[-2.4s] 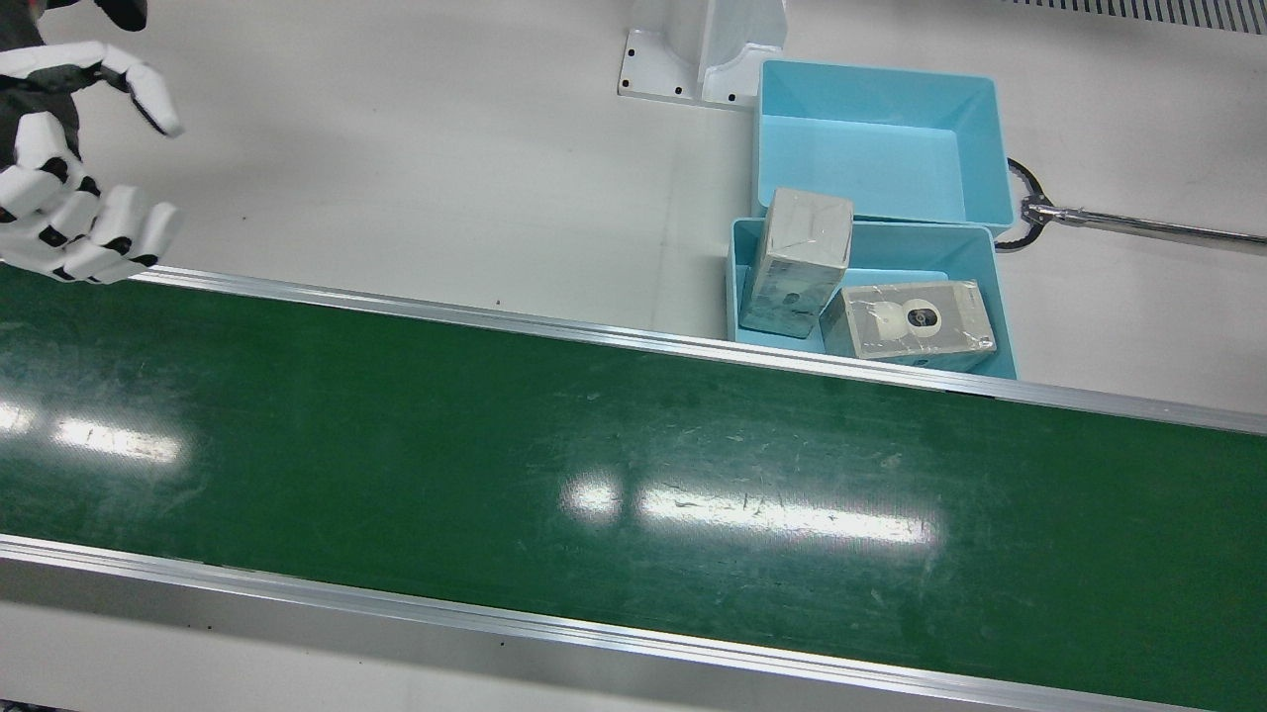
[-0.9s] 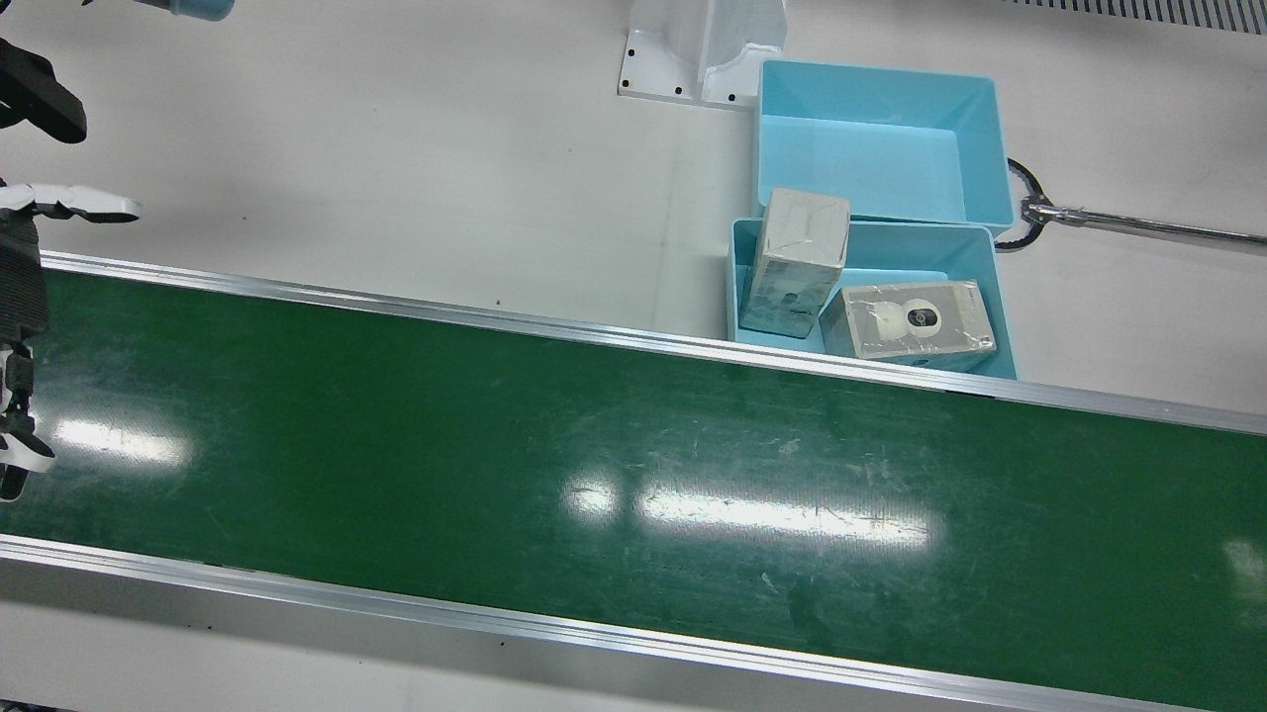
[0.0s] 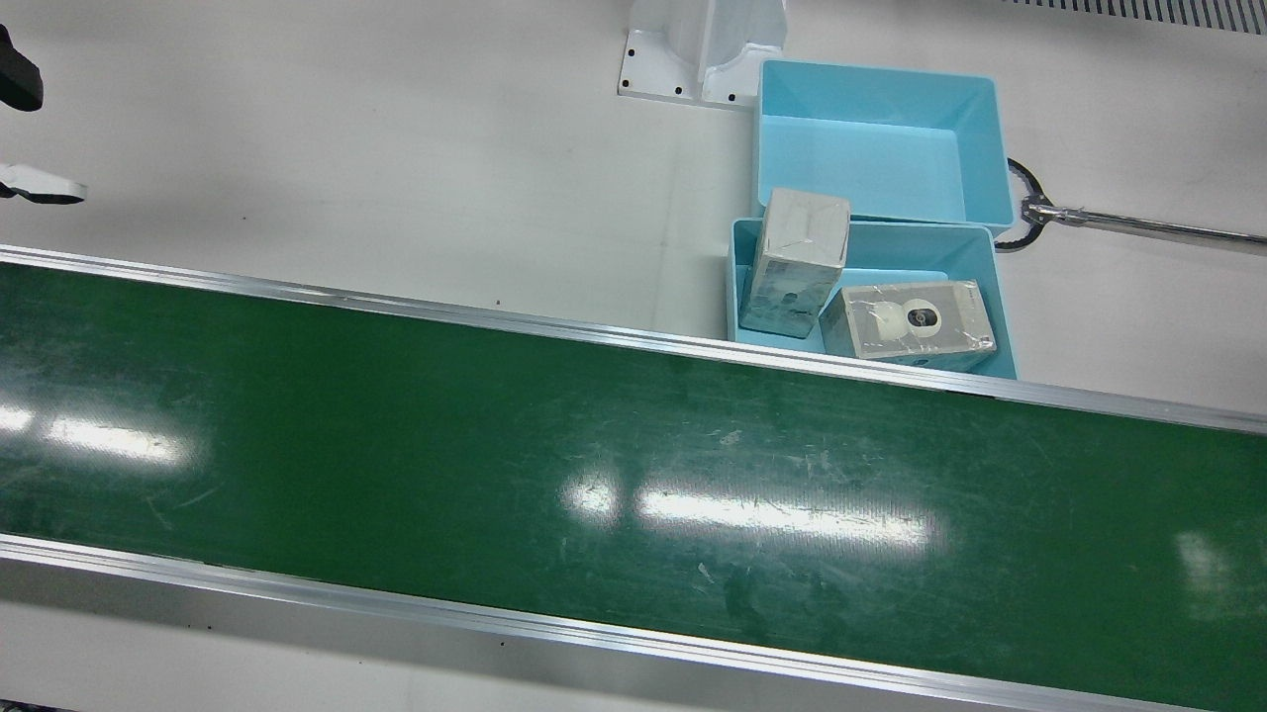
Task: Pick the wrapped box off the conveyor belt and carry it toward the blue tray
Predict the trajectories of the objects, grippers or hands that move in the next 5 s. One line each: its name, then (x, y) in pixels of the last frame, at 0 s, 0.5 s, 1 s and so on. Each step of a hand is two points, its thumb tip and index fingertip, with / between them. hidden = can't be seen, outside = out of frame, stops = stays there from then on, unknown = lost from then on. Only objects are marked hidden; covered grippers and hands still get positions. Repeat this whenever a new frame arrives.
plastic-wrapped white box: hidden hidden (1263, 530) (1252, 528) (1241, 526) (1229, 523) (1211, 517) (1193, 511) (1158, 502) (1120, 495) (1080, 489)
five-fingered robot hand: (85, 194)/(0, 439) (75, 174)/(0, 424) (68, 157)/(0, 411) (75, 149)/(0, 407) (82, 141)/(0, 403) (87, 134)/(0, 399) (85, 131)/(0, 397) stops

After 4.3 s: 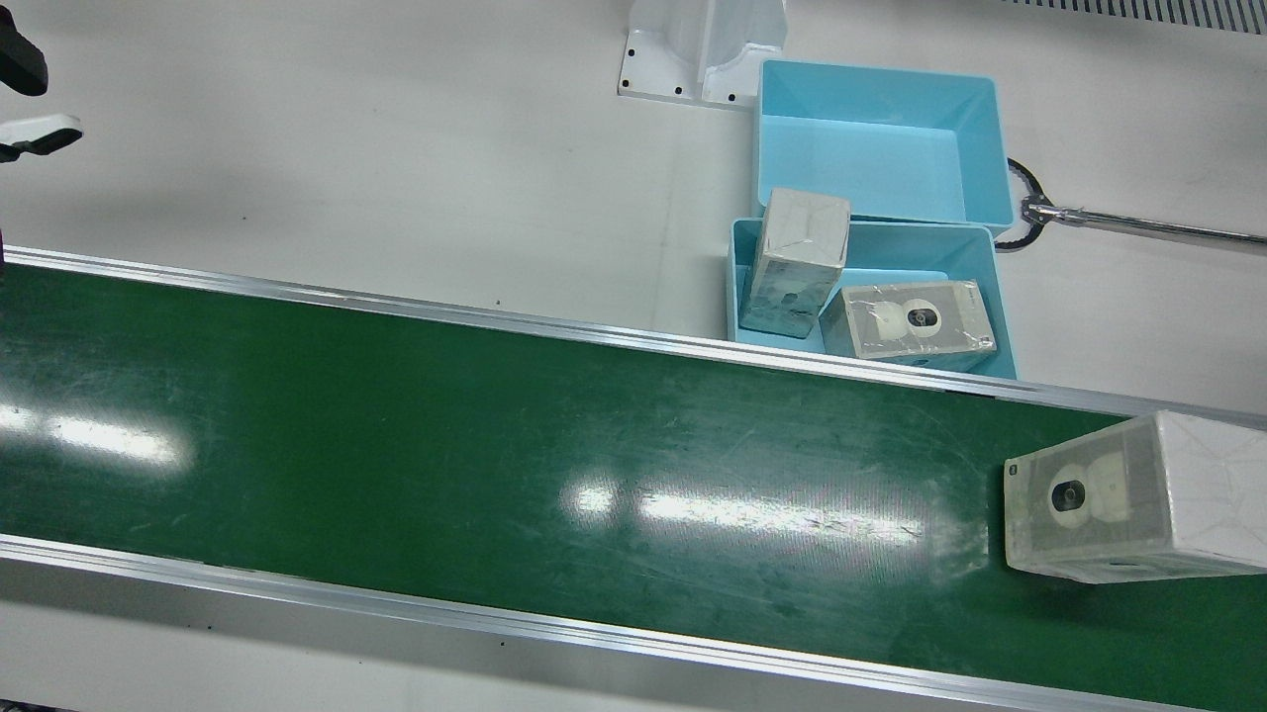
plastic-wrapped white box: (1132, 496) (1093, 491) (1053, 485) (1013, 480) (975, 474) (937, 468) (898, 462) (847, 456) (796, 449) (758, 444) (721, 438)
five-fingered robot hand: (81, 129)/(0, 396) (81, 126)/(1, 400) (81, 123)/(1, 405) (81, 121)/(2, 410) (83, 124)/(3, 412) (84, 126)/(3, 415) (85, 129)/(4, 418) (86, 130)/(6, 421) (87, 130)/(8, 425) (128, 168)/(58, 455) (173, 208)/(113, 488)

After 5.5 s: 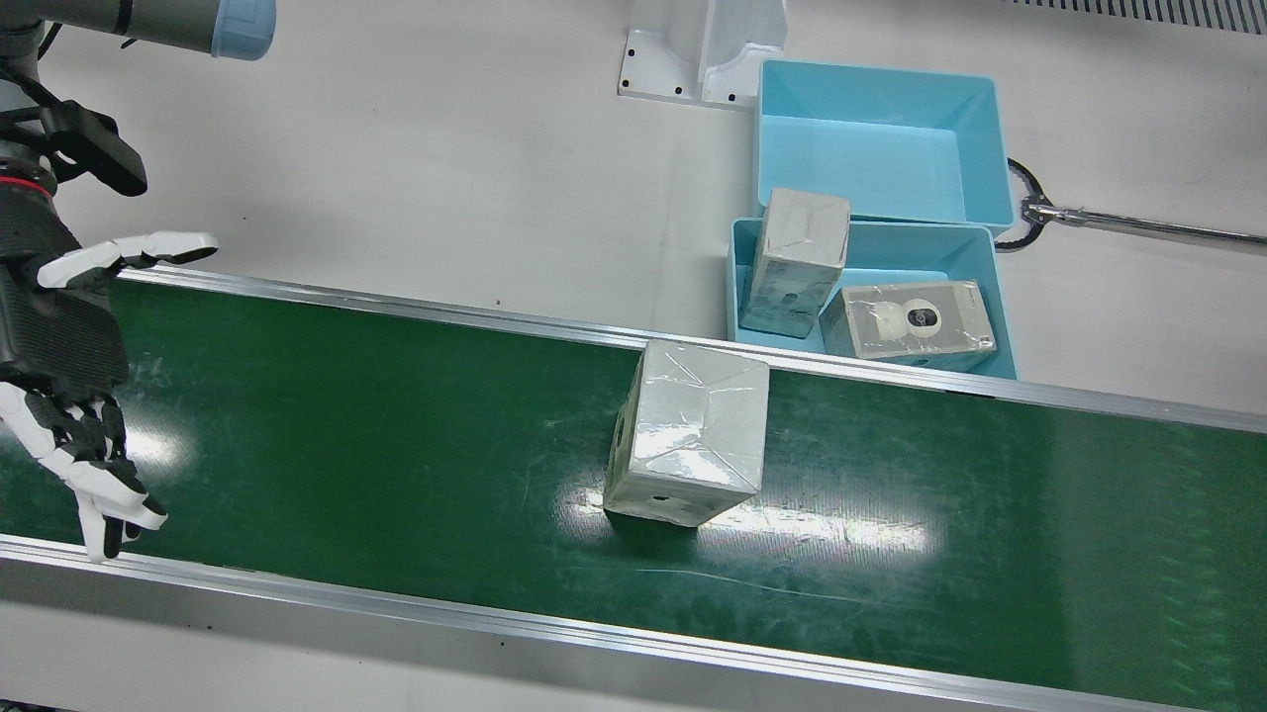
plastic-wrapped white box: (687, 433) (651, 427) (610, 421) (560, 415) (517, 410) (487, 405) (448, 400) (401, 393) (383, 383) (377, 371) (487, 290)
five-fingered robot hand: (214, 245)/(162, 518) (278, 253)/(230, 522) (318, 265)/(276, 514) (321, 284)/(289, 488) (323, 292)/(293, 477) (323, 277)/(284, 496) (336, 276)/(298, 498) (361, 284)/(333, 488) (359, 288)/(361, 460) (346, 289)/(386, 426) (454, 209)/(495, 354)

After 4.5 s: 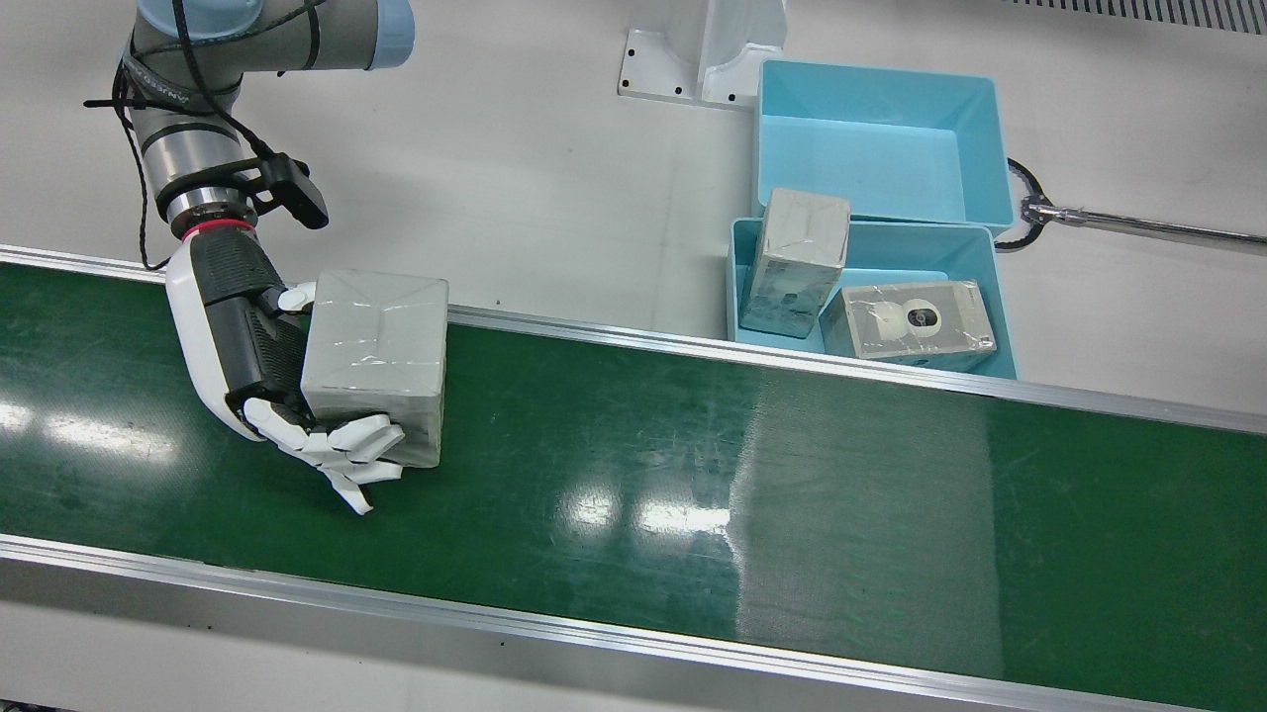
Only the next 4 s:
plastic-wrapped white box: (376, 370) (498, 282) (620, 194) (745, 163) (857, 223) (895, 260) (932, 296) (884, 299) (847, 299)
five-fingered robot hand: (344, 289)/(388, 423) (465, 201)/(506, 347) (586, 113)/(623, 271) (713, 85)/(745, 247) (832, 147)/(857, 301) (860, 148)/(890, 319) (887, 150)/(923, 337) (775, 92)/(786, 213) (693, 49)/(687, 123)

